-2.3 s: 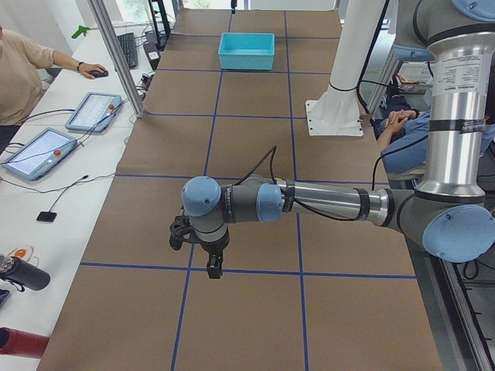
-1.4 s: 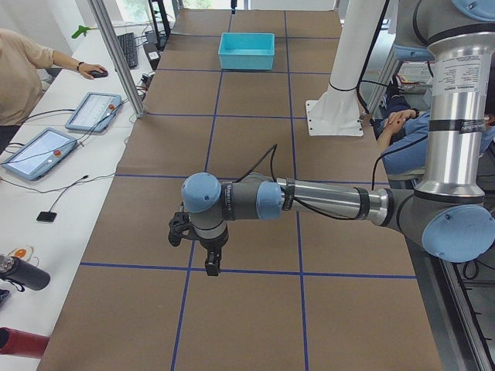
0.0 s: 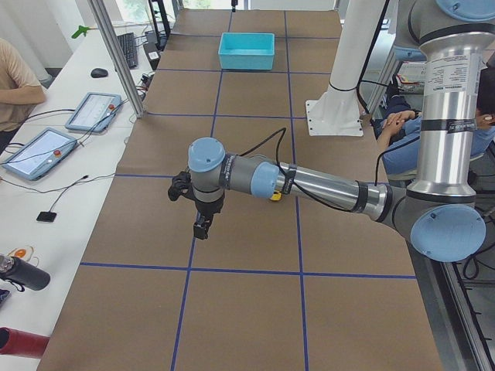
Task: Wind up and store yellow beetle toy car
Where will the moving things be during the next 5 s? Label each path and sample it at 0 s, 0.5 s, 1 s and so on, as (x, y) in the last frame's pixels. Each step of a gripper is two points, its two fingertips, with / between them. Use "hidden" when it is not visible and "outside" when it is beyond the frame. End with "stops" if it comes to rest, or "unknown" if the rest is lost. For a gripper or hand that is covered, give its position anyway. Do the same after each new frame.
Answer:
robot's left gripper: (205, 239)/(217, 215) (206, 233)/(219, 210) (210, 237)/(222, 214) (210, 231)/(223, 209) (211, 211)/(226, 191) (219, 186)/(239, 175) (241, 163)/(263, 161) (265, 159)/(286, 161) (274, 158)/(294, 160) (271, 165)/(290, 168) (266, 168)/(285, 172)
robot's right gripper: (234, 10)/(236, 3) (237, 7)/(239, 0) (240, 7)/outside (244, 8)/(247, 1) (245, 8)/(248, 1) (247, 7)/(250, 1) (251, 9)/(254, 3) stops

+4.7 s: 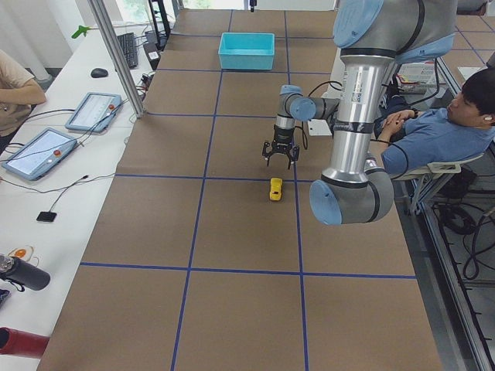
robot's left gripper: (268, 167)/(287, 169) (266, 171)/(285, 174) (268, 175)/(286, 177) (270, 176)/(289, 178) (271, 178)/(290, 179) (269, 178)/(287, 179) (269, 180)/(287, 181) (268, 180)/(286, 182) (268, 181)/(285, 182) stops

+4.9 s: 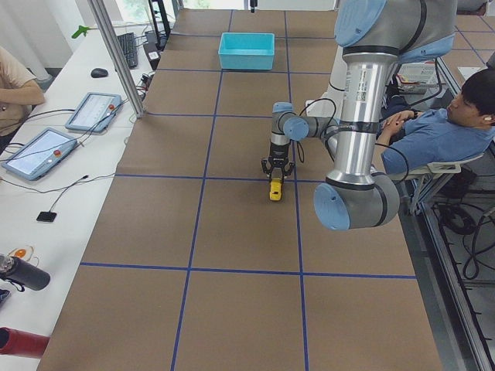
yellow beetle toy car: (275, 189) (272, 184) (270, 179) (266, 176) (261, 173) (259, 174) stops
robot's left gripper: (271, 182)/(282, 183) (269, 177)/(280, 178) (266, 172)/(277, 172) (258, 165)/(269, 166) (256, 164)/(267, 166) (255, 169)/(266, 170) (254, 167)/(264, 167) stops

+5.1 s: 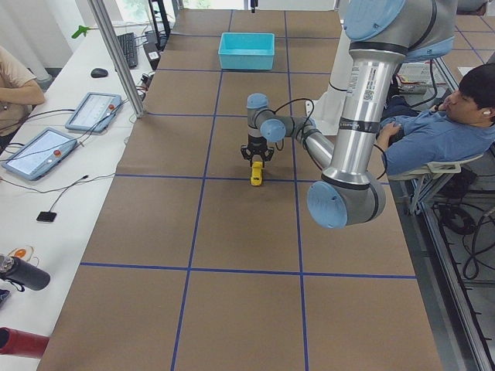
yellow beetle toy car: (257, 174) (256, 173) (256, 174) (257, 177) (257, 180) (257, 183) (257, 185) (257, 187) stops
robot's left gripper: (252, 166)/(263, 167) (252, 166)/(263, 167) (252, 166)/(262, 167) (253, 169)/(263, 170) (253, 171)/(263, 173) (253, 174)/(263, 176) (253, 177)/(264, 178) (254, 179)/(264, 180) (254, 180)/(264, 181) stops

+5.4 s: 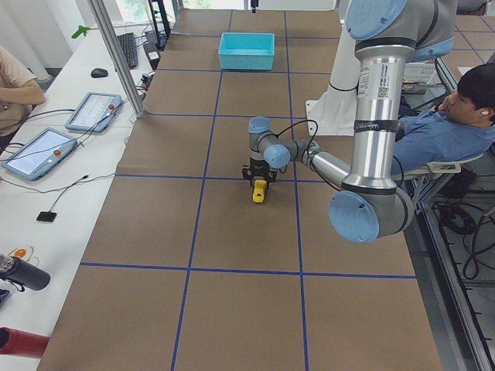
yellow beetle toy car: (259, 191) hidden hidden hidden (274, 101) stops
robot's left gripper: (253, 186)/(267, 188) (246, 183)/(266, 186) (240, 184)/(260, 186) (228, 188)/(249, 183) (212, 194)/(229, 180) (196, 216)/(211, 196) (213, 240)/(222, 215) (236, 275)/(237, 246) (236, 283)/(238, 254) (239, 284)/(239, 254) (240, 284)/(240, 254)
robot's right gripper: (254, 10)/(257, 4) (254, 10)/(257, 4) (254, 10)/(257, 4) (254, 9)/(256, 3) (250, 6)/outside (238, 8)/(237, 2) (241, 29)/(233, 23) (260, 61)/(246, 56) (278, 84)/(262, 81) (286, 92)/(270, 90) (282, 93)/(266, 89)

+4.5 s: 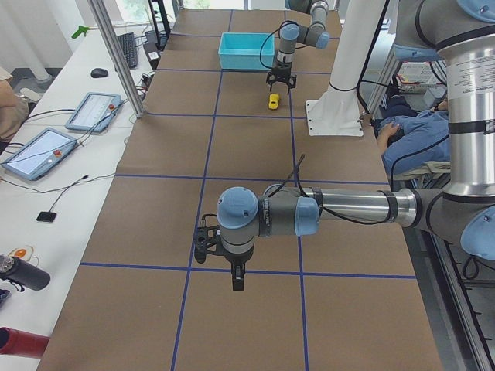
yellow beetle toy car: (274, 101) (274, 101) (274, 101) (274, 101) (273, 101) (273, 100) (268, 85) (260, 61) (253, 38) (249, 33) (247, 40)
robot's right gripper: (287, 92)/(271, 90) (282, 92)/(266, 89) (281, 97)/(265, 94) (281, 98)/(265, 95) (280, 100)/(265, 97) (277, 101)/(269, 99) (270, 91)/(262, 89) (255, 61)/(246, 60) (252, 32)/(244, 32) (253, 27)/(246, 28) (248, 35)/(241, 36)

